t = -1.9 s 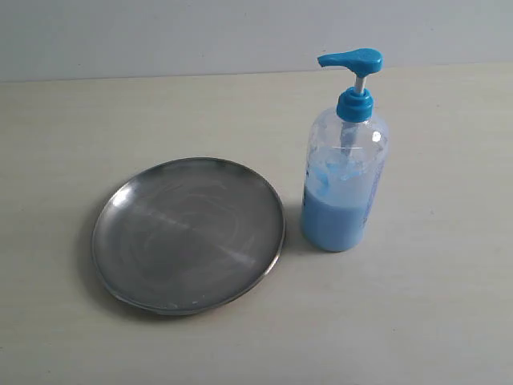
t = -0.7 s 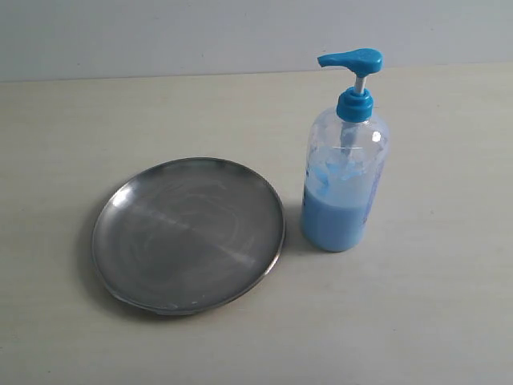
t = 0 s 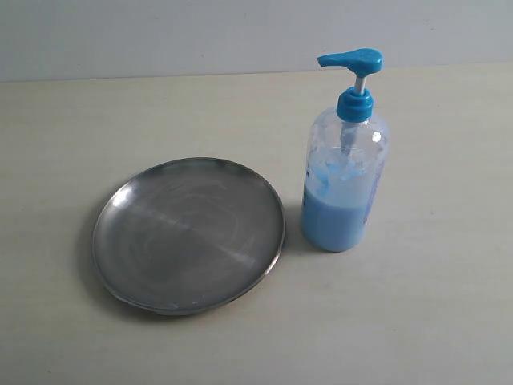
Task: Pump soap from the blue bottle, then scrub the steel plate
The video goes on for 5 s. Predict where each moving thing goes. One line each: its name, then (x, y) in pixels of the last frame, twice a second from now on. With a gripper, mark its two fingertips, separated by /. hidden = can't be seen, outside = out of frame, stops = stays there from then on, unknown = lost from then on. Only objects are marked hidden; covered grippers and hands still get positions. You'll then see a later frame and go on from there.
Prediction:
robot's right gripper: outside outside outside outside (496, 91)/(496, 91) (416, 166)/(416, 166) (384, 225)/(385, 225) (425, 191)/(425, 190) (403, 205)/(405, 204) (320, 226)/(391, 196) (312, 197)/(383, 175)

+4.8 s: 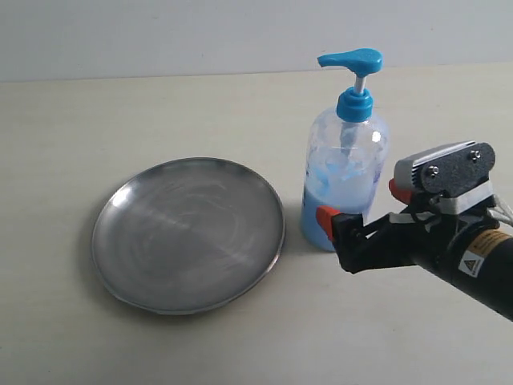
blue soap pump bottle: (344, 164) (339, 164) (337, 163) (325, 164) (315, 167) (309, 164) (304, 162) (302, 162) (301, 163) (301, 161) (299, 158)
robot's right gripper: (318, 216)/(389, 190) (301, 172)/(373, 156) (294, 161)/(366, 150) (281, 163)/(346, 146) (273, 174)/(334, 143) (266, 172)/(326, 139) (265, 172)/(324, 138) (264, 173)/(322, 137) (263, 174)/(320, 136) stops

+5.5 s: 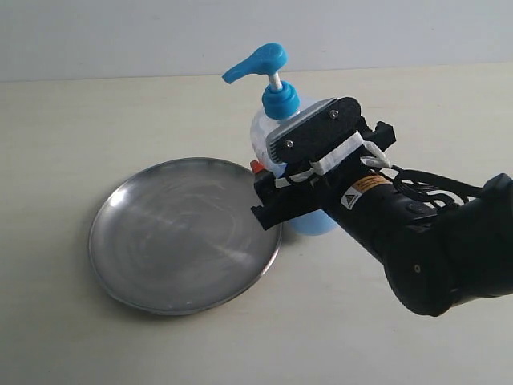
robot's left gripper: outside outside outside (41, 81)/(42, 81) (141, 55)/(142, 55) (234, 26)/(235, 26) (260, 27)/(261, 27) (269, 52)/(270, 52) (272, 57)/(273, 57) (271, 69)/(272, 70) (273, 78)/(274, 78)

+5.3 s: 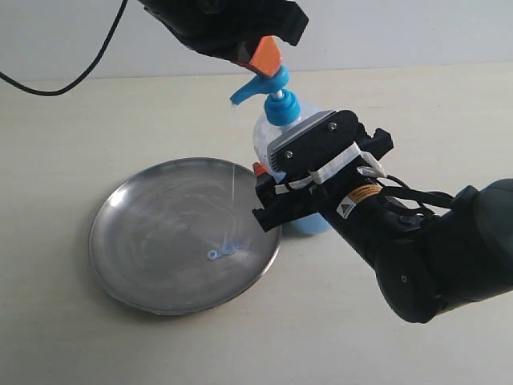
blue soap pump bottle: (295, 159) (300, 158) (298, 156) (306, 154) (317, 154) (323, 154) (327, 153) stops
robot's left gripper: (280, 84)/(281, 84) (290, 90)/(291, 90) (248, 10)/(249, 10) outside outside (82, 44)/(83, 45) (102, 59)/(103, 60) (111, 61)/(112, 61) (128, 101)/(128, 102) (137, 100)/(138, 101) (155, 118)/(156, 119)
robot's right gripper: (255, 169)/(312, 132) (258, 166)/(317, 132) (258, 167)/(316, 132) (267, 161)/(329, 133) (274, 156)/(338, 137) (282, 153)/(347, 141) (278, 145)/(354, 129) (284, 134)/(364, 113) (303, 82)/(396, 64) (334, 152)/(405, 119) (354, 224)/(360, 221)

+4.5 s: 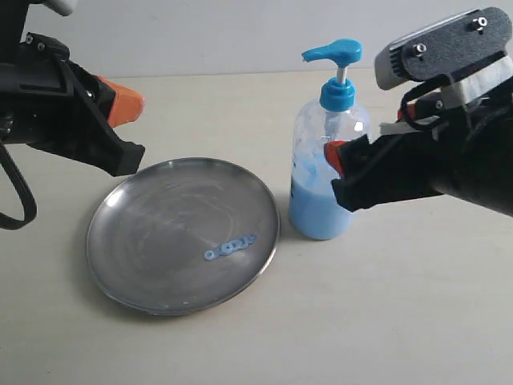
robot's left gripper: (137, 100)/(138, 101) (155, 118)/(156, 119) (160, 127)/(161, 128) (173, 184)/(174, 185) (186, 233)/(186, 233) (207, 247)/(208, 247) (217, 248)/(218, 248) (226, 249)/(227, 249) (240, 250)/(241, 250) (254, 237)/(255, 237) (258, 249)/(259, 249)
robot's right gripper: (334, 152)/(405, 119) (354, 224)/(360, 221) (342, 343)/(344, 340) (465, 191)/(468, 188) outside (511, 145)/(511, 145) outside outside outside outside outside

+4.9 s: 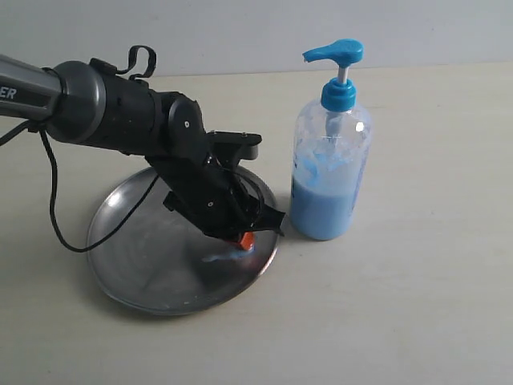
robot's left gripper: (256, 247)/(257, 247) (252, 259)/(253, 259) (232, 255)/(232, 255) (216, 249)/(217, 249) (212, 244)/(212, 245) (212, 253)/(213, 254) (243, 263)/(244, 264) (258, 262)/(258, 263) (251, 237)/(252, 238) (218, 251)/(218, 252) (199, 248)/(199, 248)

